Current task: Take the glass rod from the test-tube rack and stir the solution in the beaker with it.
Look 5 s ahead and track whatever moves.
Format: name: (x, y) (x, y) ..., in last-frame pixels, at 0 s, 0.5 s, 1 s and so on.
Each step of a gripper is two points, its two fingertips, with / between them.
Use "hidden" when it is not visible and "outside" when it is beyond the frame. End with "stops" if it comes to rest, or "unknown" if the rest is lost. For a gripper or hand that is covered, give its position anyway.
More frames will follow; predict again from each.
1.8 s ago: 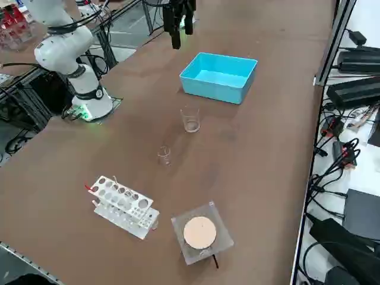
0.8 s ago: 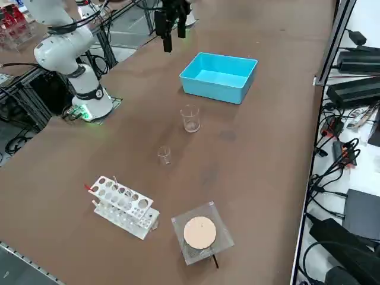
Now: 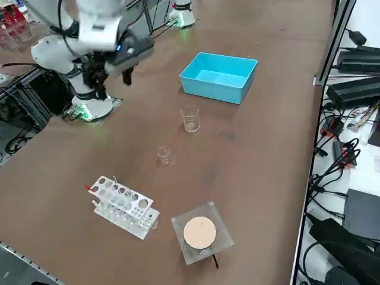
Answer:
glass rod: (119, 191) (119, 191) (119, 191) (119, 191) (119, 191) (119, 191) (119, 191) (119, 191) (119, 191) (119, 191) (109, 178)
gripper: (103, 97)/(128, 83) (97, 160)/(122, 142) (107, 184)/(130, 166) (104, 193)/(126, 176) (104, 188)/(122, 175) (107, 186)/(120, 177) (109, 186)/(119, 179) (111, 186)/(119, 180) (114, 184)/(117, 181) (114, 183)/(116, 182) (107, 175)/(108, 174)

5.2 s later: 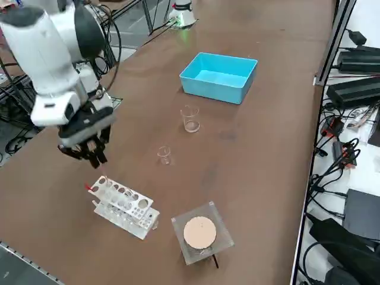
glass rod: (104, 172) (113, 125) (157, 101) (184, 93) (190, 101) (187, 107) (187, 112) (189, 115) (191, 115) (195, 114) (198, 114)
gripper: (97, 163)/(99, 162) (109, 115)/(111, 114) (169, 82)/(170, 81) (188, 85)/(189, 85) (191, 91)/(192, 90) (186, 99)/(187, 98) (185, 105)/(187, 104) (185, 108)/(186, 107) (188, 107)/(189, 107) (194, 104)/(195, 103) (198, 106)/(199, 106)

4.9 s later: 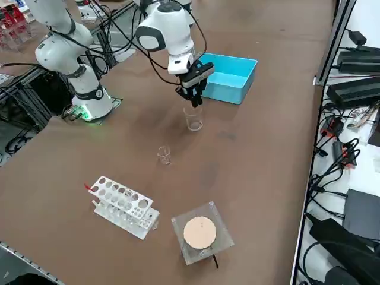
glass rod: (198, 113) (198, 117) (195, 118) (189, 118) (188, 117) (190, 116) (193, 116) (196, 118) (195, 118) (190, 118) (187, 115)
gripper: (197, 106)/(198, 105) (197, 108)/(198, 108) (194, 113)/(195, 113) (184, 111)/(186, 111) (184, 109)/(185, 109) (188, 106)/(189, 106) (196, 108)/(197, 107) (197, 109)/(198, 109) (195, 113)/(196, 113) (187, 113)/(188, 113) (184, 109)/(185, 109)

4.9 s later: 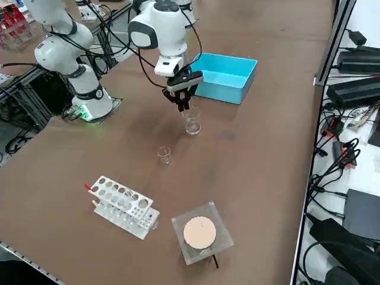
glass rod: (186, 118) (188, 108) (190, 99) (192, 90) (158, 117) (124, 144) (107, 161) (105, 169) (104, 177) (104, 181) (108, 182)
gripper: (183, 110)/(185, 110) (186, 107)/(187, 107) (193, 103)/(194, 102) (190, 80)/(192, 79) (161, 87)/(163, 86) (119, 125)/(121, 124) (95, 161)/(97, 160) (101, 173)/(103, 172) (96, 175)/(97, 174) (96, 172)/(98, 171) (101, 171)/(102, 170)

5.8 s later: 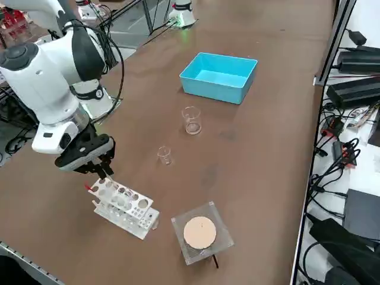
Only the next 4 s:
glass rod: (113, 182) (115, 185) (118, 188) stops
gripper: (105, 175)/(107, 175) (111, 181)/(112, 180) (112, 184)/(114, 183) (113, 185)/(116, 184) (109, 188)/(124, 179) (102, 158)/(128, 142) (142, 88)/(162, 69) (189, 45)/(200, 31) (176, 43)/(188, 30)

